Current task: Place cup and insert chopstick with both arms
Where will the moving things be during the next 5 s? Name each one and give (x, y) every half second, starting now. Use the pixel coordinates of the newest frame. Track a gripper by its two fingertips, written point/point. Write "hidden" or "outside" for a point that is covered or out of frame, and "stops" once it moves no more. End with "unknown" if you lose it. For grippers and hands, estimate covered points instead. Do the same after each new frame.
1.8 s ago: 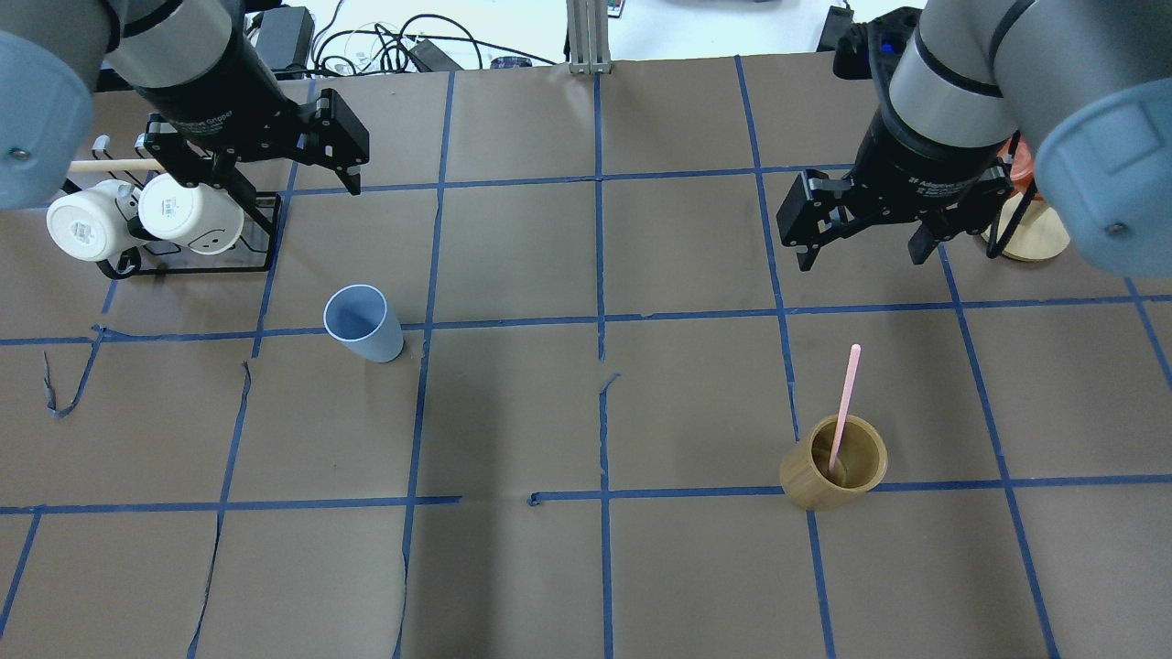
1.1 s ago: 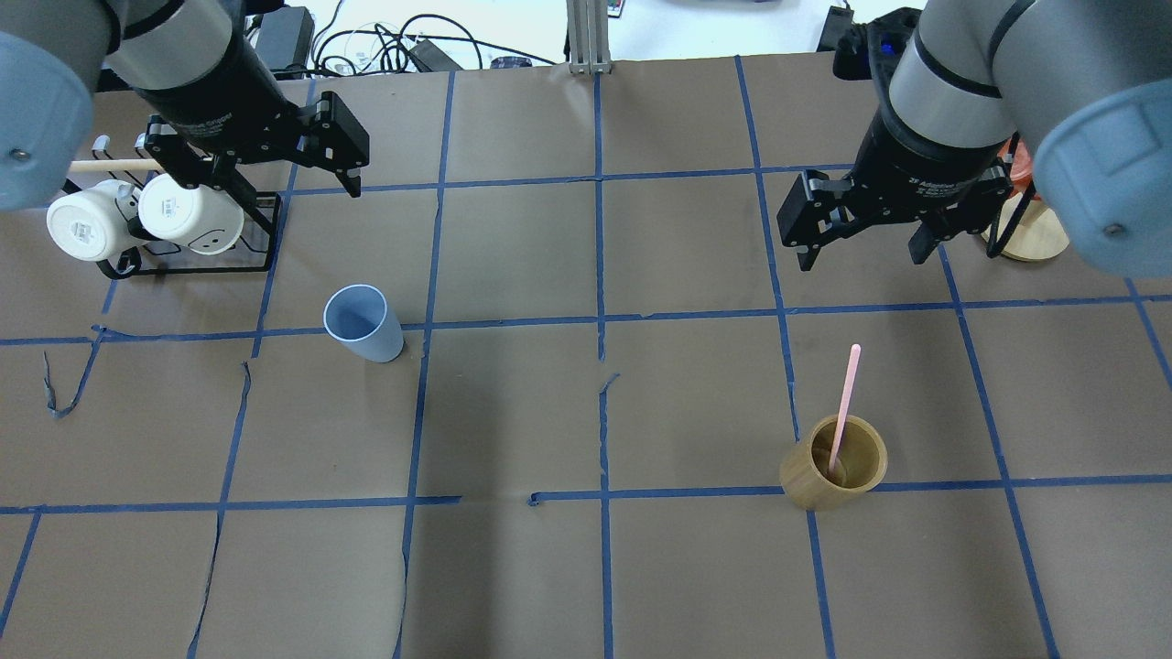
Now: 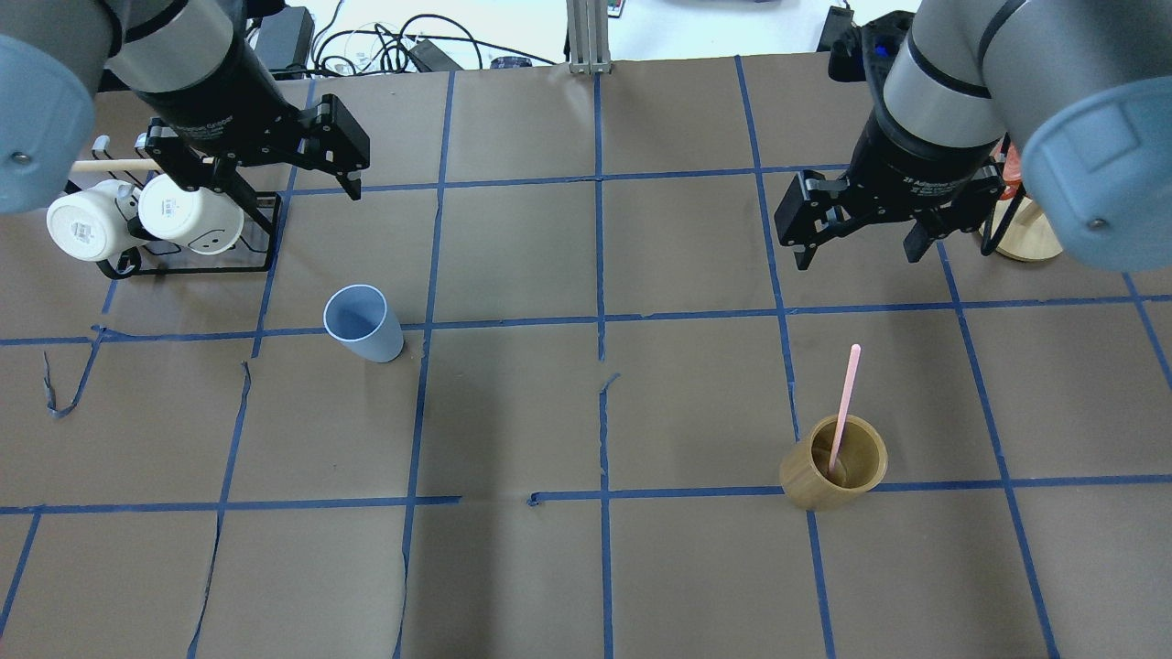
light blue cup: (364, 322) (364, 322) (364, 322) (364, 322) (365, 322) (376, 309) (388, 297) (488, 288) (563, 271) (586, 282) (592, 287)
pink chopstick: (842, 414) (842, 414) (842, 414) (842, 414) (842, 414) (843, 415) (844, 415) (844, 416) (843, 414) (841, 410) (848, 386)
robot's left gripper: (258, 204)/(353, 191) (259, 208)/(354, 195) (269, 248)/(360, 237) (319, 291)/(396, 284) (349, 325)/(417, 323) (375, 327)/(408, 326) (404, 301)/(407, 301) (510, 288)/(514, 287) (588, 263)/(591, 263) (598, 281)/(614, 278) (535, 248)/(602, 241)
robot's right gripper: (804, 260)/(905, 254) (799, 264)/(898, 258) (795, 298)/(886, 287) (804, 328)/(889, 307) (814, 355)/(895, 336) (839, 368)/(887, 359) (840, 378)/(876, 372) (837, 379)/(867, 374) (845, 377)/(853, 376) (839, 374)/(847, 373) (851, 336)/(859, 334)

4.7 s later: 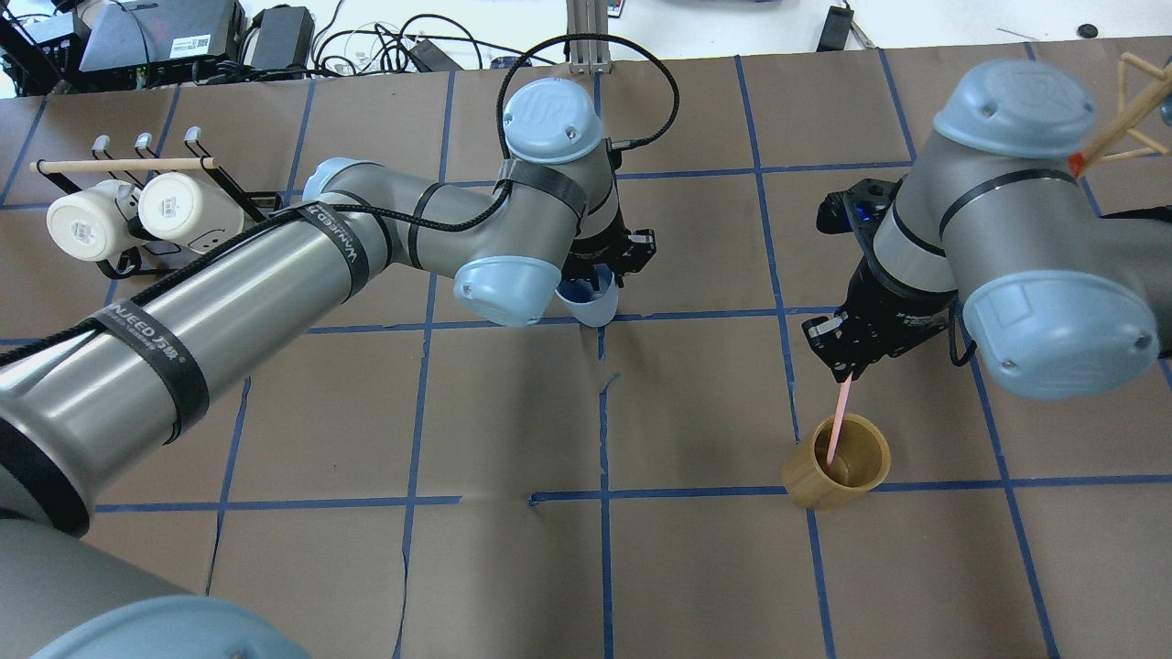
pink chopstick: (841, 408) (852, 375) (858, 340) (778, 220) (688, 187) (646, 197) (618, 214) (604, 228) (609, 245) (621, 274) (624, 284)
robot's left gripper: (588, 279)/(623, 273) (499, 237)/(572, 230) (369, 242)/(454, 232) (307, 248)/(397, 235) (277, 261)/(375, 246) (284, 253)/(379, 249) stops
robot's right gripper: (842, 366)/(850, 364) (856, 318)/(864, 317) (867, 256)/(876, 254) (804, 148)/(813, 148) (678, 123)/(687, 123) (606, 143)/(614, 142) (600, 168)/(608, 168) (610, 186)/(618, 186) (608, 190)/(617, 190) (579, 184)/(651, 181) (588, 191)/(679, 186)

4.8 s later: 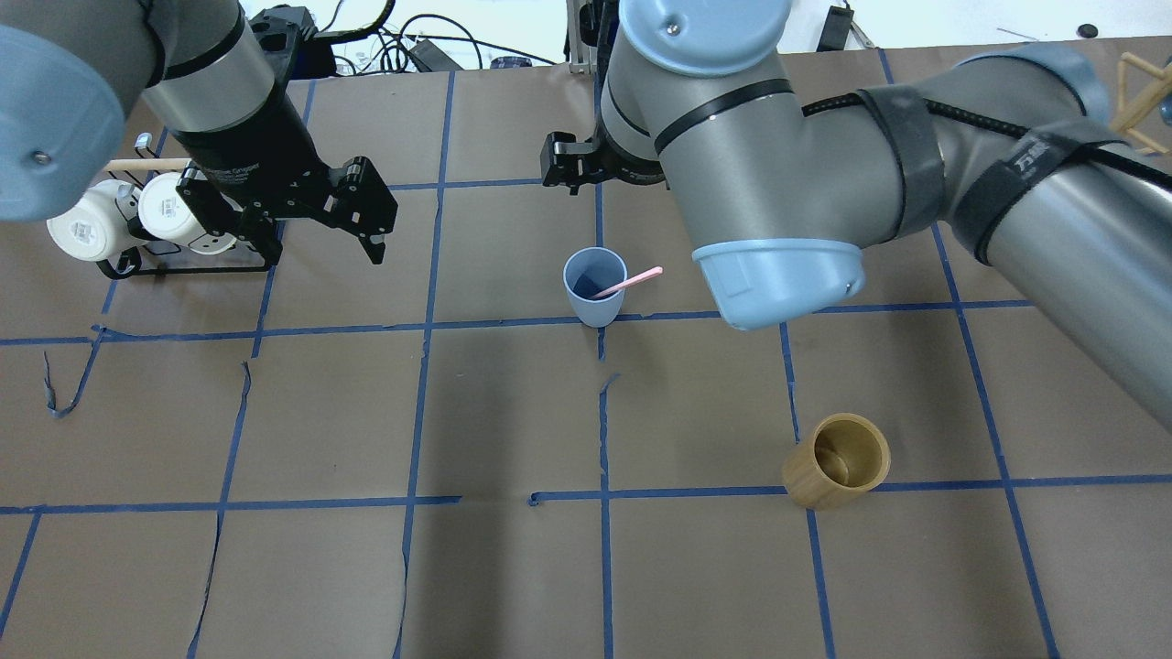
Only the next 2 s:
robot's right gripper: (578, 183)/(665, 179) (609, 204)/(705, 198) (716, 221)/(820, 216) (808, 218)/(914, 216) (819, 221)/(925, 219)

